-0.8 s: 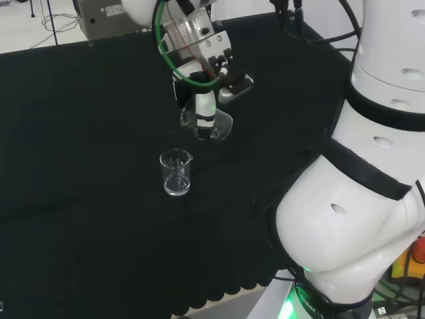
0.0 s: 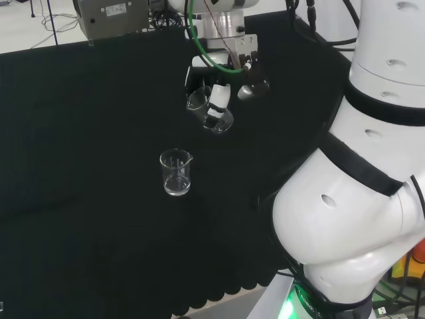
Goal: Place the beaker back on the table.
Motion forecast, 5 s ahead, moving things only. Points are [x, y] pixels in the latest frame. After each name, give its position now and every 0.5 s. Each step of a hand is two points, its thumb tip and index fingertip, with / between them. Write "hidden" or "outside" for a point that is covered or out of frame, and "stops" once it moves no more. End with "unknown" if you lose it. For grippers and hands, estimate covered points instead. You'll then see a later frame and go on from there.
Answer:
clear glass beaker: [210, 110] [210, 110] [207, 109] [202, 109] [197, 110] [197, 112] [197, 115] [197, 118] [194, 113] stops
robot hand: [208, 126]/[190, 99] [207, 124]/[193, 96] [202, 122]/[191, 94] [197, 120]/[189, 93] [192, 120]/[186, 93] [191, 123]/[186, 96] [191, 126]/[186, 99] [191, 129]/[187, 102] [191, 124]/[184, 98] [193, 124]/[178, 98] [194, 112]/[177, 82]

